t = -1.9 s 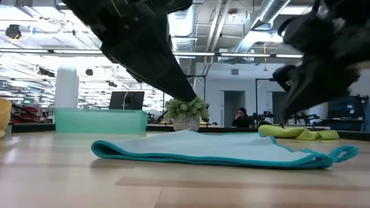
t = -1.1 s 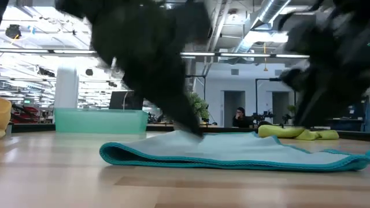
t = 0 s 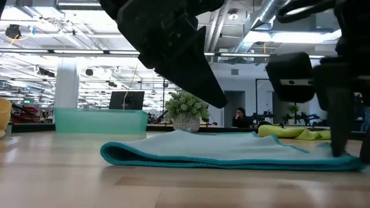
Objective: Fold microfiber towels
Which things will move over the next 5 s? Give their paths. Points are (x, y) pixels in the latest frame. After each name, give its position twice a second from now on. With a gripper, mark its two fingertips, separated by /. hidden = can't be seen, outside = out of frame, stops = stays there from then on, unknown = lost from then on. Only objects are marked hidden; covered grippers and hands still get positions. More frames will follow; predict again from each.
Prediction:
light blue microfiber towel with teal trim: (232, 152) (247, 146) (254, 147) (257, 150) (262, 153) (267, 154) (282, 159) (283, 159) (280, 164) (285, 163) (286, 166)
robot's left gripper: (223, 105)/(223, 106) (223, 105)/(223, 105) (176, 138)/(176, 138) (161, 152)/(161, 152) (180, 134)/(179, 134) (175, 158)/(175, 158) (187, 148)/(186, 149) (197, 156)/(196, 156) (205, 129)/(205, 129) (249, 111)/(249, 111) (215, 127)/(215, 127)
robot's right gripper: (364, 160)/(333, 152) (354, 106)/(347, 105) (365, 165)/(358, 163) outside outside outside outside (304, 144)/(295, 143) (296, 119)/(290, 119) (274, 145)/(273, 144) (279, 145)/(277, 144)

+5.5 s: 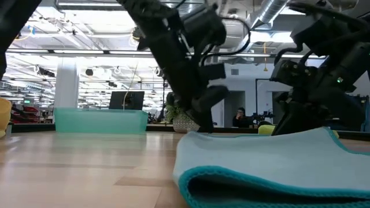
light blue microfiber towel with teal trim: (287, 169) (278, 162) (273, 158) (273, 158) (273, 158) (273, 158) (274, 159) (276, 160) (279, 163) (285, 167) (288, 166)
robot's left gripper: (211, 133)/(211, 133) (192, 127)/(192, 127) (210, 74)/(210, 74) (238, 92)/(238, 93) (265, 45)/(266, 45) (213, 104)/(203, 122) (201, 180)/(192, 207) (200, 183)/(197, 193) (202, 182)/(200, 189) outside outside
robot's right gripper: (274, 142)/(272, 140) (257, 116)/(256, 114) (327, 99)/(309, 100) outside outside outside outside outside outside outside outside

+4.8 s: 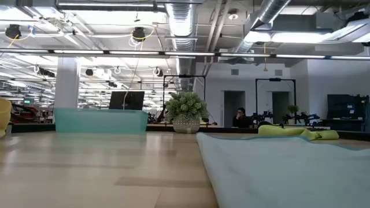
light blue microfiber towel with teal trim: (289, 170) (287, 159) (287, 156) (289, 155) (289, 154) (291, 152) (296, 145) (288, 137) (281, 136) (275, 137) (270, 137)
robot's left gripper: outside (270, 83)/(284, 100) (203, 90)/(216, 98) (206, 116)/(222, 122) (205, 140)/(221, 147) (213, 139)/(213, 140) (226, 98)/(226, 98) (205, 104)/(205, 104) (195, 116)/(196, 116) (193, 120)/(193, 120) (193, 122)/(193, 122)
robot's right gripper: outside (354, 139)/(354, 139) (364, 136)/(363, 136) (364, 136)/(363, 136) outside/(369, 136) outside outside (319, 108)/(318, 108) (298, 113)/(298, 113) (288, 114)/(288, 114) (285, 122)/(285, 121)

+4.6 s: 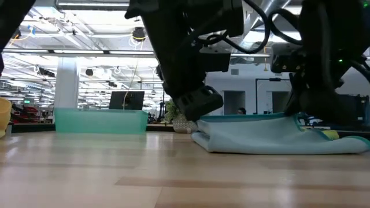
light blue microfiber towel with teal trim: (274, 137) (269, 137) (268, 140) (267, 140) (268, 139) (268, 134) (269, 126) (269, 126) (268, 125) (265, 122) (267, 108)
robot's left gripper: (193, 120)/(193, 120) (192, 120)/(192, 120) (182, 119)/(185, 122) (165, 111)/(168, 118) (169, 136)/(170, 138) (188, 115)/(188, 115) (201, 105)/(210, 109) (216, 120)/(228, 115) (221, 119)/(225, 117) (219, 82)/(219, 81) (243, 14)/(243, 13)
robot's right gripper: (287, 114)/(287, 114) (283, 124)/(283, 123) (280, 125)/(280, 124) (276, 123)/(276, 122) (279, 123)/(279, 123) (287, 112)/(286, 111) (304, 88)/(303, 87) (306, 88)/(305, 87) (306, 88)/(305, 88) (303, 91)/(303, 90) (331, 74)/(330, 73)

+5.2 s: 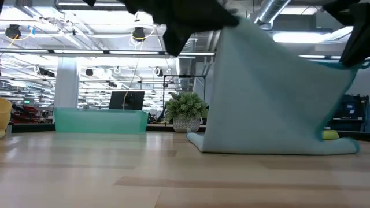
light blue microfiber towel with teal trim: (271, 103) (267, 124) (265, 125) (268, 111) (269, 117) (266, 131) (265, 133) (266, 135) (268, 137) stops
robot's left gripper: (237, 27)/(237, 26) (210, 94)/(210, 94) (206, 109)/(206, 109) (231, 29)/(231, 28) (210, 86)/(210, 87) (192, 118)/(192, 119) (198, 110)/(199, 110) (188, 127)/(192, 130) (205, 120)/(212, 124) (209, 136)/(213, 137) (222, 123)/(222, 123)
robot's right gripper: (343, 65)/(342, 65) (291, 88)/(291, 88) (288, 102)/(288, 101) (342, 65)/(340, 65) (298, 81)/(298, 81) (282, 102)/(282, 102) (284, 104)/(284, 104) (284, 114)/(284, 113) stops

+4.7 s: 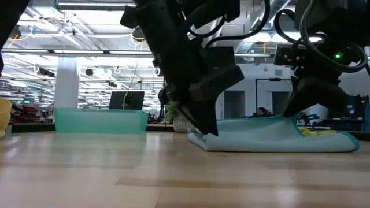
light blue microfiber towel with teal trim: (268, 137) (269, 137) (270, 138) (271, 138) (271, 138) (269, 137) (266, 135) (264, 135) (264, 137) (263, 138) (260, 137)
robot's left gripper: (213, 137)/(214, 138) (222, 115)/(222, 115) (188, 114)/(194, 117) (192, 121)/(199, 126) (200, 126)/(200, 126) (215, 128)/(217, 129) (209, 129)/(220, 140) (201, 125)/(209, 136) (185, 116)/(193, 127) (191, 128)/(196, 133) (198, 127)/(198, 127)
robot's right gripper: (286, 116)/(286, 115) (286, 115)/(286, 115) (281, 114)/(280, 114) (281, 115)/(281, 114) (281, 115)/(281, 114) (283, 115)/(283, 115) (285, 114)/(284, 114) (285, 105)/(284, 104) (276, 116)/(276, 115) stops

